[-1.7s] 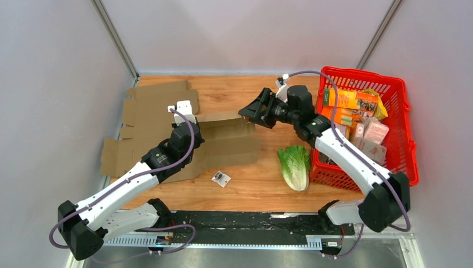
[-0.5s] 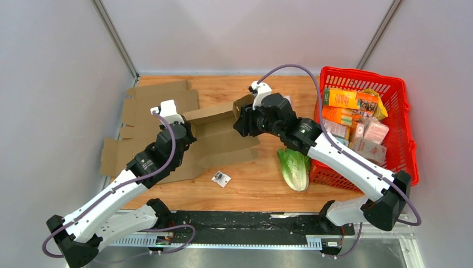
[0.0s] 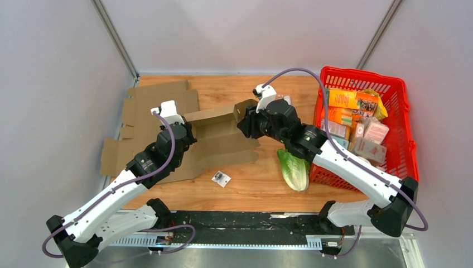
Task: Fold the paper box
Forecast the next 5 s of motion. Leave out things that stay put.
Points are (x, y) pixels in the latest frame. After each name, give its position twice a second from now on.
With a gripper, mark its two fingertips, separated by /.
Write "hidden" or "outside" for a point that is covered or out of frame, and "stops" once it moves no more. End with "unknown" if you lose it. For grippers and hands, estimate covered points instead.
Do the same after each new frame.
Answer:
brown paper box: (220, 136) (221, 138) (229, 148) (228, 158) (227, 159) (222, 156) (215, 151) (214, 151) (217, 148) (221, 145) (224, 144)
robot's left gripper: (190, 124)/(190, 124) (190, 126)/(190, 126) (197, 129)/(197, 129) (203, 134)/(203, 134) (205, 135)/(205, 135) (197, 133)/(197, 133) (188, 131)/(188, 131) (187, 131)/(187, 131) (187, 129)/(187, 129) (193, 127)/(193, 127) (197, 124)/(197, 124)
robot's right gripper: (238, 125)/(244, 123) (237, 135)/(250, 128) (272, 119)/(283, 113) (256, 141)/(257, 132) (245, 142)/(249, 132) (232, 145)/(242, 134) (231, 141)/(245, 132) (224, 142)/(239, 130) (229, 135)/(241, 128) (235, 129)/(245, 124) (241, 126)/(249, 123)

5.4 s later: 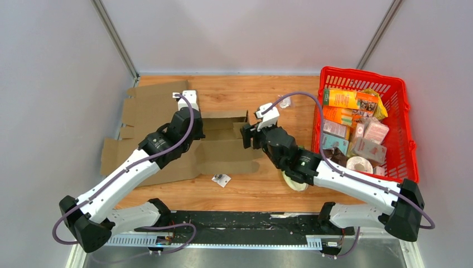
brown paper box: (225, 144) (236, 144) stops
robot's left gripper: (199, 124)/(199, 124) (214, 122)/(214, 122) (217, 126)/(217, 126) (217, 128)/(217, 128) stops
robot's right gripper: (242, 129)/(258, 123) (261, 129)/(281, 124) (255, 118)/(273, 117) (252, 123)/(268, 121) (254, 131)/(269, 129) (254, 133)/(271, 129) (262, 137)/(278, 128) (252, 141)/(264, 132) (245, 142)/(255, 133) (245, 143)/(255, 135) (250, 134)/(258, 129)

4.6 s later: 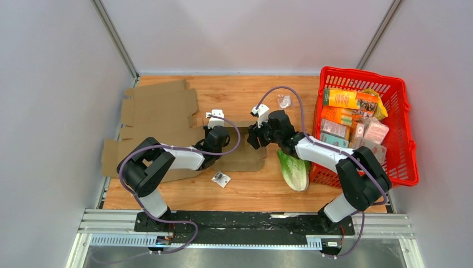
robot's left gripper: (216, 129)/(216, 129) (216, 129)/(216, 129) (214, 129)/(214, 129) (213, 129)/(213, 129) (214, 129)/(214, 129) (215, 129)/(215, 129) (205, 139)/(218, 139) (207, 140)/(219, 141) (209, 127)/(218, 124) (215, 130)/(220, 128) (206, 133)/(218, 131)
robot's right gripper: (247, 141)/(256, 134) (250, 133)/(259, 128) (253, 124)/(254, 124) (252, 124)/(253, 124) (252, 140)/(272, 136) (254, 157)/(268, 155) (262, 161)/(262, 161) (257, 155)/(270, 155) (256, 115)/(265, 115) (254, 123)/(258, 123) (255, 127)/(271, 127)

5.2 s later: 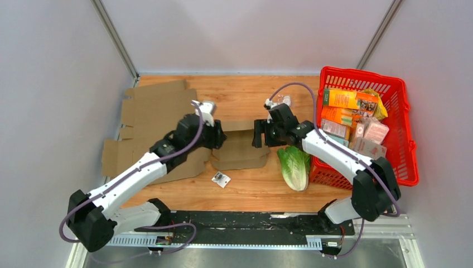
brown paper box: (239, 145) (237, 145) (233, 139) (236, 136) (240, 133) (243, 130) (249, 128) (255, 125) (268, 123) (273, 124) (272, 124)
robot's left gripper: (217, 134)/(225, 136) (226, 157)/(236, 163) (240, 153)/(250, 166) (241, 153)/(243, 155) (247, 134)/(247, 134) (227, 119)/(227, 119) (226, 119)/(231, 116) (239, 111)/(246, 107) (220, 138)/(227, 137) (223, 137)/(230, 137) (220, 142)/(226, 142)
robot's right gripper: (254, 143)/(270, 142) (259, 160)/(263, 160) (259, 155)/(259, 155) (258, 152)/(258, 152) (273, 118)/(293, 121) (267, 150)/(287, 147) (257, 154)/(276, 148) (260, 146)/(280, 140) (258, 130)/(276, 127) (255, 112)/(271, 109) (251, 120)/(258, 118)

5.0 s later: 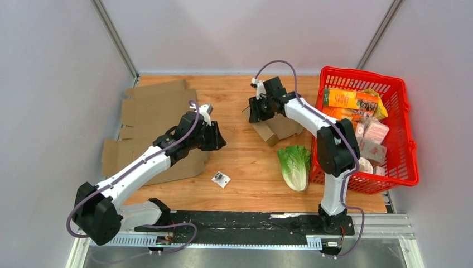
brown paper box: (272, 124) (264, 134) (260, 135) (260, 132) (261, 131) (261, 130) (261, 131) (261, 132) (261, 132) (261, 132) (257, 135)
small white packet: (221, 179) (221, 179) (221, 179) hidden hidden hidden hidden hidden (261, 127) (262, 128) hidden
robot's left gripper: (219, 143)/(225, 143) (210, 159)/(218, 160) (213, 171)/(221, 174) (216, 173)/(230, 179) (220, 177)/(220, 177) (247, 116)/(247, 116) (269, 114)/(269, 114) (259, 127)/(264, 127) (249, 116)/(256, 117) (221, 138)/(228, 140) (207, 146)/(213, 148)
robot's right gripper: (250, 122)/(257, 120) (236, 140)/(245, 136) (233, 144)/(247, 142) (242, 132)/(259, 131) (249, 133)/(267, 131) (268, 129)/(289, 128) (278, 128)/(301, 127) (273, 132)/(294, 130) (259, 129)/(277, 126) (249, 130)/(260, 125) (242, 137)/(246, 134)

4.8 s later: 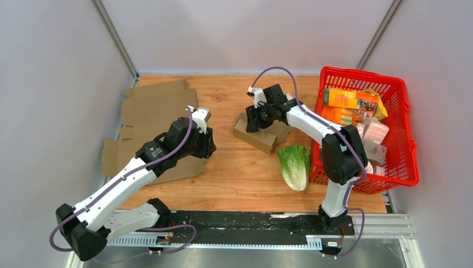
brown paper box: (261, 132) (253, 138) (254, 139) (255, 141) stops
small white packet: hidden hidden hidden hidden (264, 130) (264, 130) (264, 130) (264, 131) (266, 130) (261, 140) (251, 155)
robot's left gripper: (209, 145)/(216, 147) (203, 144)/(209, 144) (218, 134)/(226, 133) (227, 132)/(231, 132) (230, 133)/(231, 133) (229, 134)/(230, 134) (230, 136)/(232, 136) (230, 137)/(231, 137) (230, 137)/(231, 137) (230, 136)/(231, 136) (228, 140)/(229, 140)
robot's right gripper: (247, 131)/(254, 127) (239, 149)/(243, 146) (238, 158)/(242, 154) (236, 158)/(241, 154) (241, 131)/(259, 128) (255, 122)/(272, 125) (257, 124)/(272, 130) (261, 127)/(271, 131) (266, 128)/(270, 129) (254, 140)/(263, 141) (269, 126)/(287, 129)

